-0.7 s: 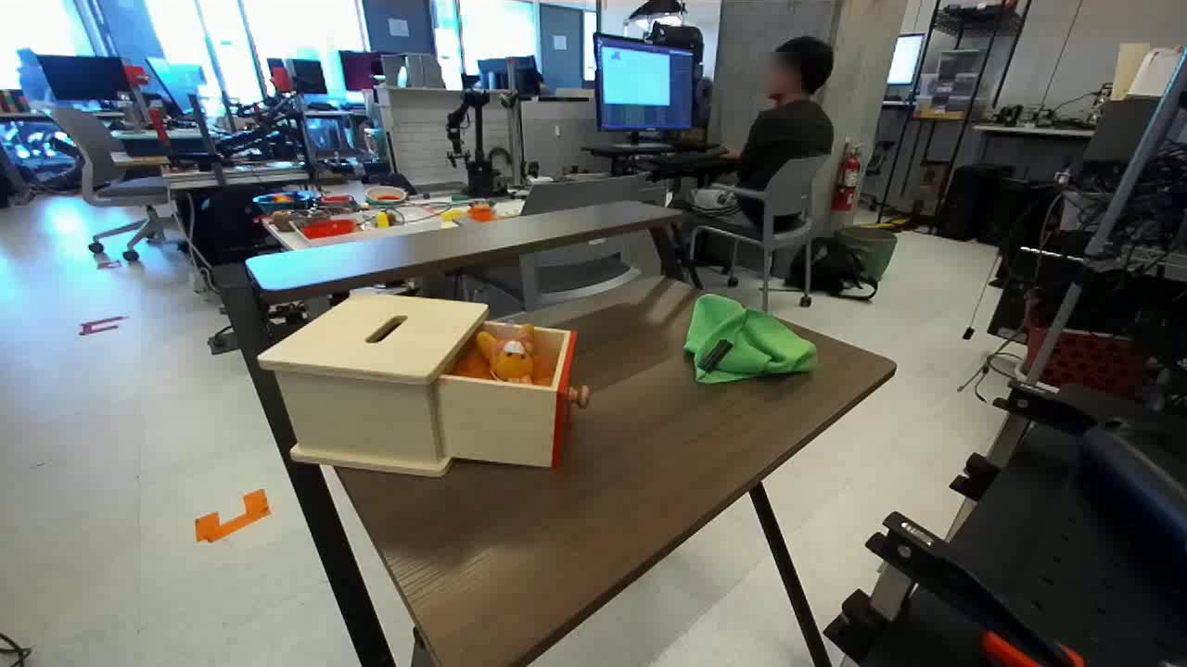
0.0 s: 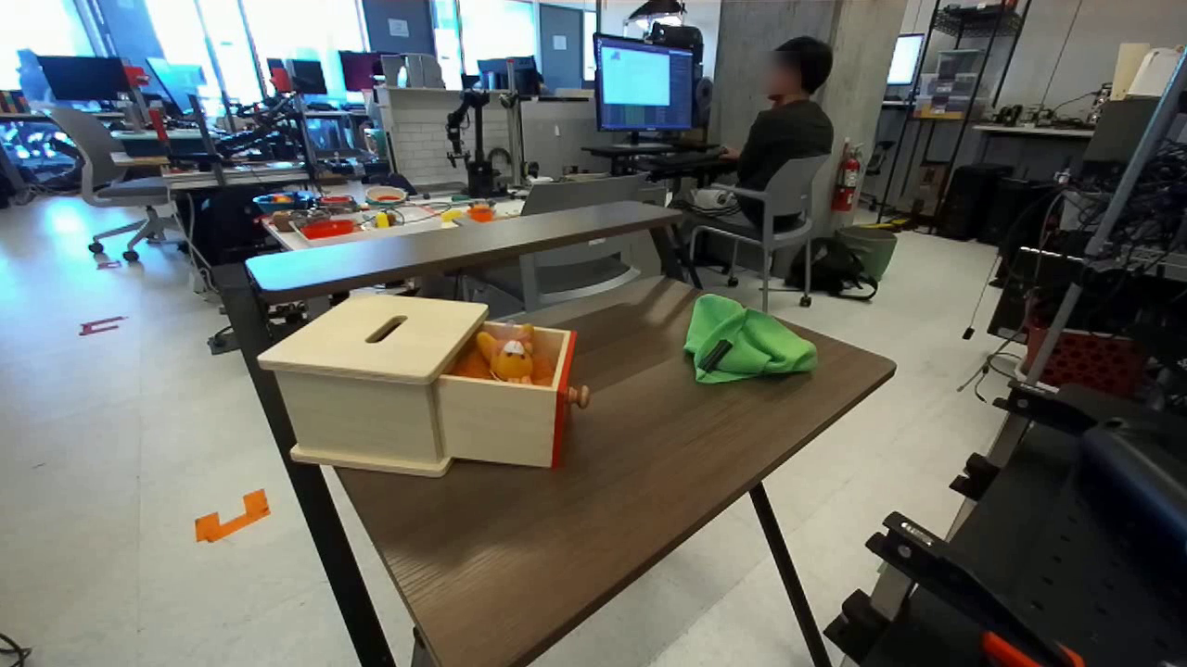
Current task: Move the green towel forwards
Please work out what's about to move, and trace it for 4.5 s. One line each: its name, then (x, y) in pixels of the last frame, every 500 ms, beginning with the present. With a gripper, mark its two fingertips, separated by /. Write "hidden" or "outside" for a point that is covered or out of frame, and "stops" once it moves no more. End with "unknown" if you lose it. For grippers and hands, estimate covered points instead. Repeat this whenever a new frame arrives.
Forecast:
green towel: (746, 341) (746, 341) (746, 341) (746, 341) (746, 341) (744, 351) (737, 376) (729, 397) (722, 411) (718, 421)
gripper: outside (860, 28)/(751, 18) (816, 204)/(733, 191) (812, 277)/(745, 257) (791, 328)/(732, 306) (778, 361)/(718, 339) (768, 389)/(703, 368) (769, 431)/(691, 414) (765, 448)/(681, 434) (769, 349)/(686, 339)

